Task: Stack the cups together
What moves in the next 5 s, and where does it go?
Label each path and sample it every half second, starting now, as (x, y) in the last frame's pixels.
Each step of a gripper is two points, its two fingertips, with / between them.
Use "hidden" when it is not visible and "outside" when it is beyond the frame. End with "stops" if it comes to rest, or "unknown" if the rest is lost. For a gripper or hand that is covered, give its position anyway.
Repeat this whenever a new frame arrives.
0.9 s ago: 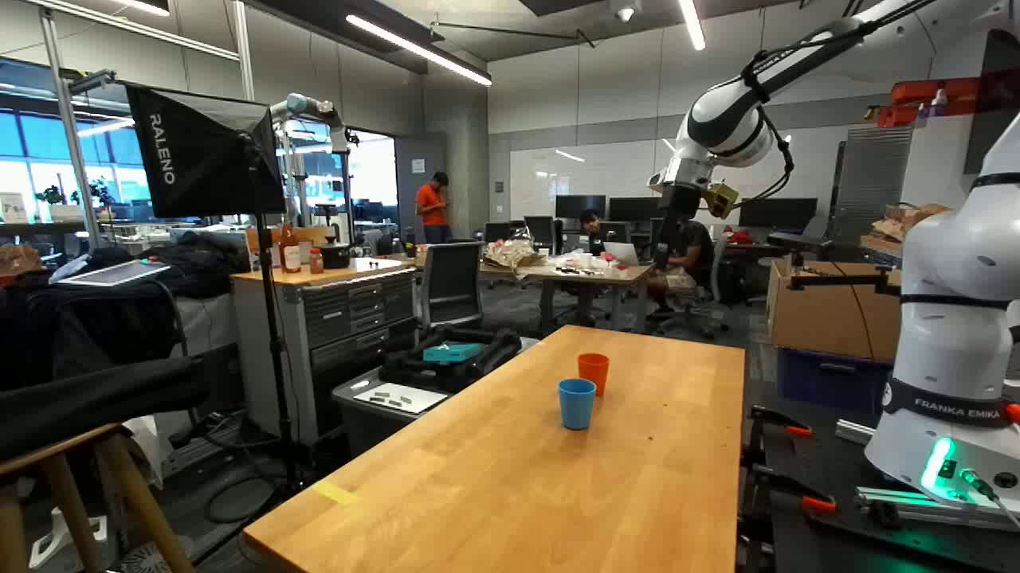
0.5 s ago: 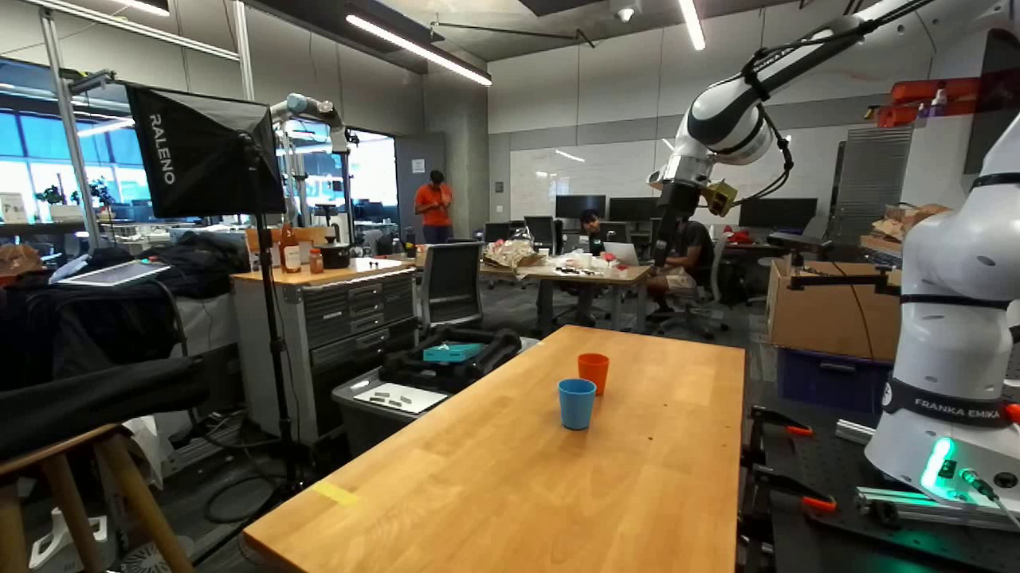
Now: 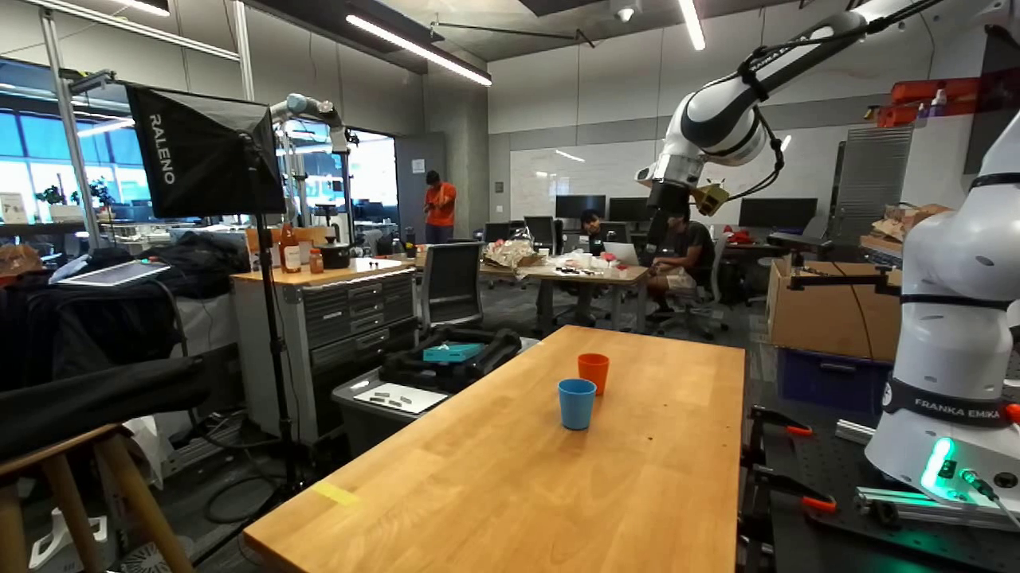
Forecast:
blue plastic cup: (577, 403) (577, 403) (577, 403) (577, 403) (577, 403) (578, 401) (581, 397) (579, 394) (562, 367) (558, 341) (575, 322)
gripper: (646, 267)/(647, 265) (631, 293)/(635, 298) (610, 334)/(615, 344) (586, 362)/(589, 377) (574, 382)/(576, 397) (580, 388)/(582, 402) (582, 397)/(582, 402) (581, 398)/(582, 399) (562, 365)/(562, 366) (553, 340)/(553, 341) (576, 316)/(575, 317)

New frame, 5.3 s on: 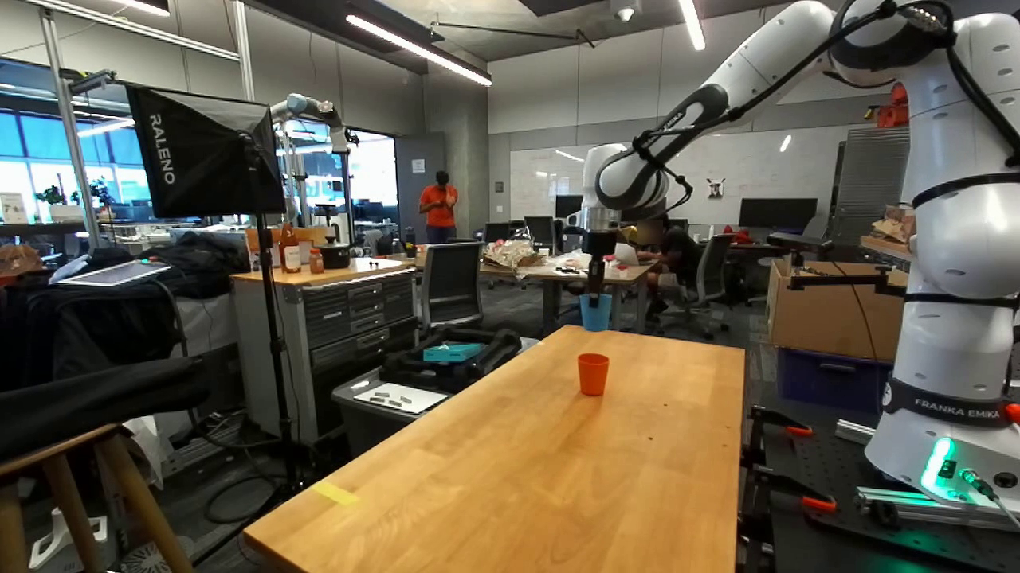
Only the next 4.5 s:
blue plastic cup: (594, 312) (597, 323) (600, 334) (596, 336) (591, 337) (591, 340) (594, 353) (593, 364) stops
gripper: (594, 306)/(594, 307) (606, 311)/(606, 312) (603, 328)/(603, 329) (589, 336)/(589, 337) (586, 332)/(585, 333) (592, 335)/(592, 335) (595, 336)/(594, 340) (587, 323)/(586, 333) (573, 305)/(572, 314) (569, 289)/(567, 296)

